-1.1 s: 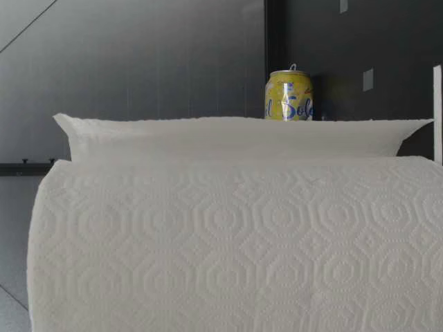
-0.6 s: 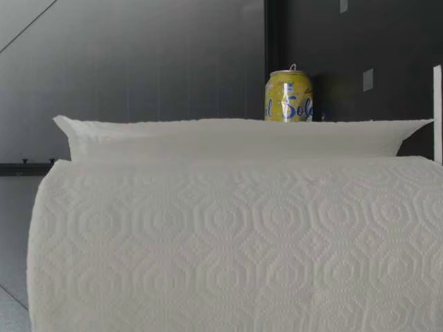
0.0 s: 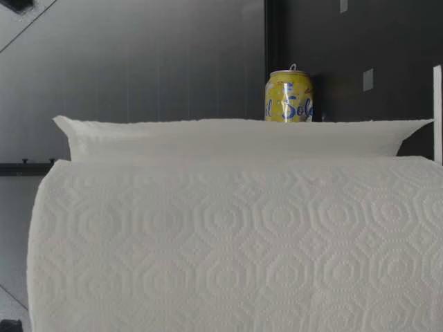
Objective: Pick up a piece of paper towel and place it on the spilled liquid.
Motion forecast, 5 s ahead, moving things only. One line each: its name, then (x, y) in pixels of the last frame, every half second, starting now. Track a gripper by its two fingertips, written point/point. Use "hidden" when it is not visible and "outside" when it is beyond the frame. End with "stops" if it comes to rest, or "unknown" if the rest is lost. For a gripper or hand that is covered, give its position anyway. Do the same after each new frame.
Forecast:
white paper towel sheet: (239, 144) (239, 144) (239, 144) (239, 145) (241, 139) (250, 127) (253, 108) (275, 65) (262, 6) (273, 15) (287, 20)
black and white robot gripper: (19, 12)/(30, 7) outside (116, 113)/(132, 110) (99, 142)/(114, 140) (110, 135)/(123, 132) (135, 118)/(146, 114) (156, 69)/(168, 64) (195, 11)/(206, 6) outside outside (230, 5)/(241, 2)

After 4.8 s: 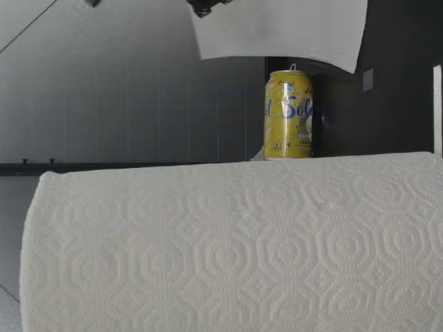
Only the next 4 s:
white paper towel sheet: (280, 18) (296, 23) (307, 28) (327, 30) stops
black and white robot gripper: (219, 1)/(230, 0) (246, 10)/(258, 4) (257, 18)/(270, 11) (239, 19)/(254, 11) (170, 61)/(180, 47) (94, 56)/(104, 47) outside outside outside

